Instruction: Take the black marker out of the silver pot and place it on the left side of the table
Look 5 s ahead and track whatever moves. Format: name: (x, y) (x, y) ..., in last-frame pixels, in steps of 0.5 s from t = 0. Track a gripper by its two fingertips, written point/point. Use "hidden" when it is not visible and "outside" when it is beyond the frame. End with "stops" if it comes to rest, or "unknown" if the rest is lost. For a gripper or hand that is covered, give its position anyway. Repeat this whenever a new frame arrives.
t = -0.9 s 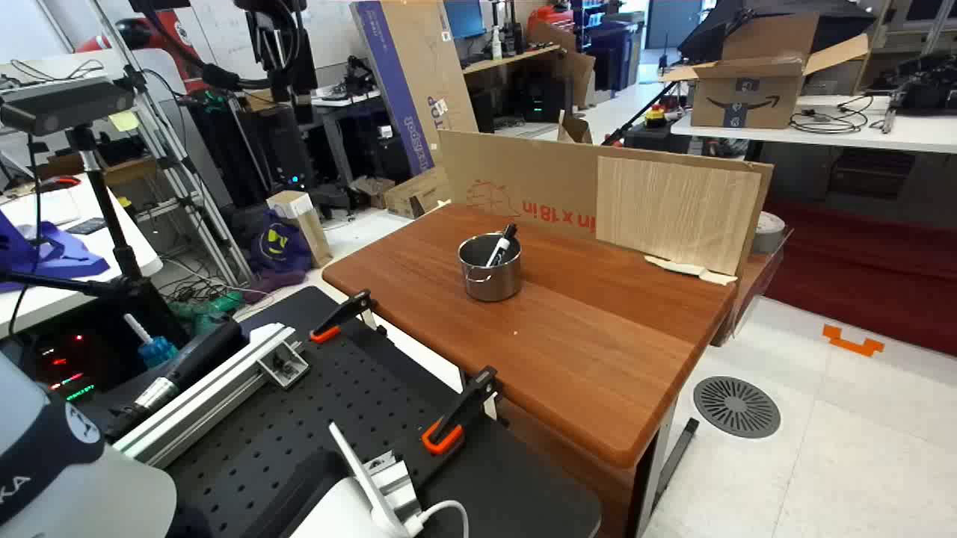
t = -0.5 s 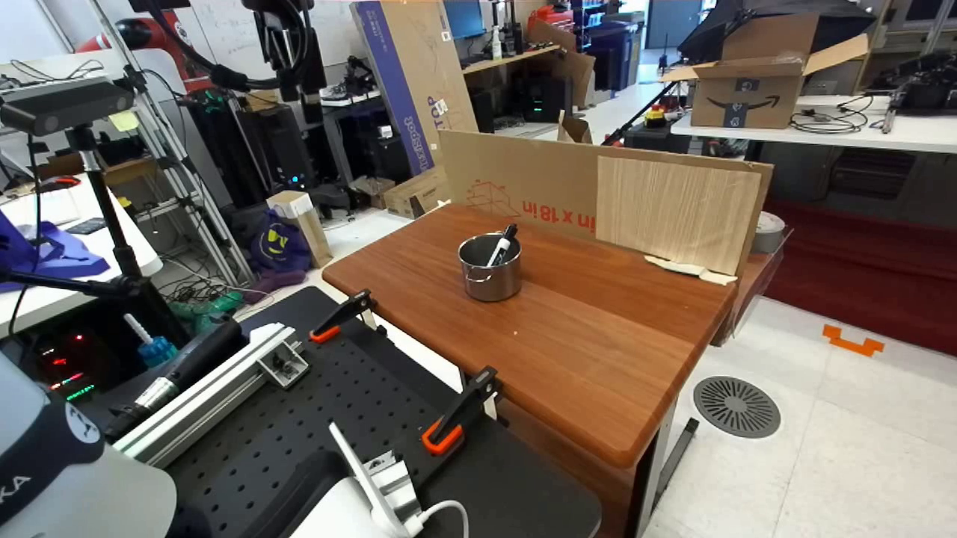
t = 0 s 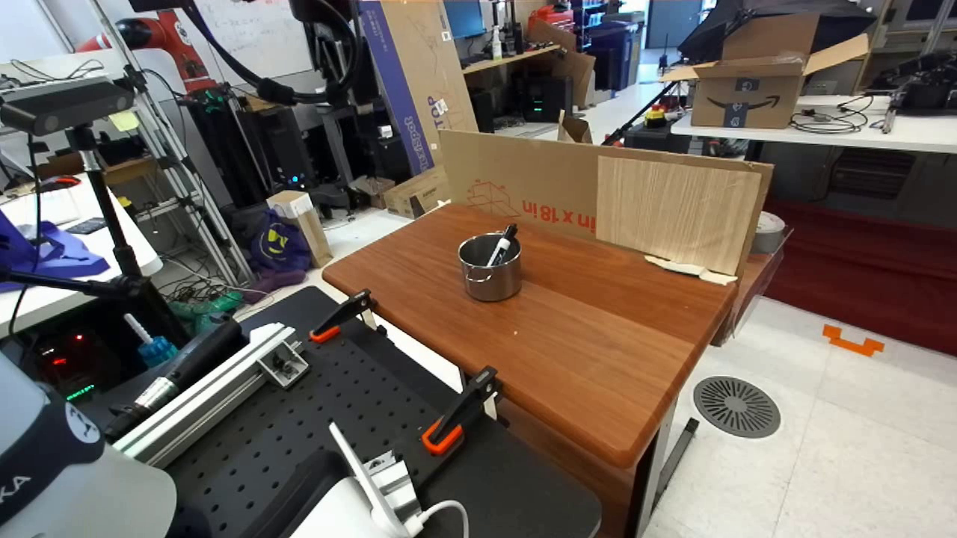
black and white marker: (496, 253) (496, 253) (496, 253) (496, 253) (496, 253) (496, 253) (496, 246) (489, 214) (472, 215) (453, 225) (433, 236)
gripper: (367, 132)/(343, 110) (435, 159)/(407, 137) (483, 193)/(453, 171) (511, 213)/(482, 190) (519, 237)/(491, 213) (518, 239)/(505, 228) (520, 229)/(514, 224) (521, 187)/(514, 182) (473, 163)/(466, 159) (445, 185)/(439, 181) (453, 213)/(446, 209)

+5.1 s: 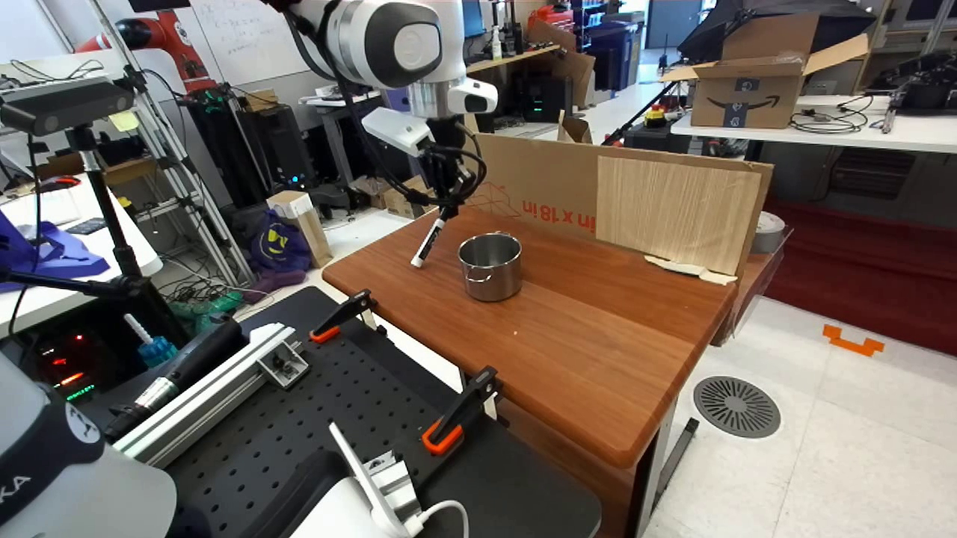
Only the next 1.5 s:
gripper: (453, 215)/(447, 212) (458, 229)/(452, 226) (464, 240)/(458, 236) (471, 241)/(451, 229)

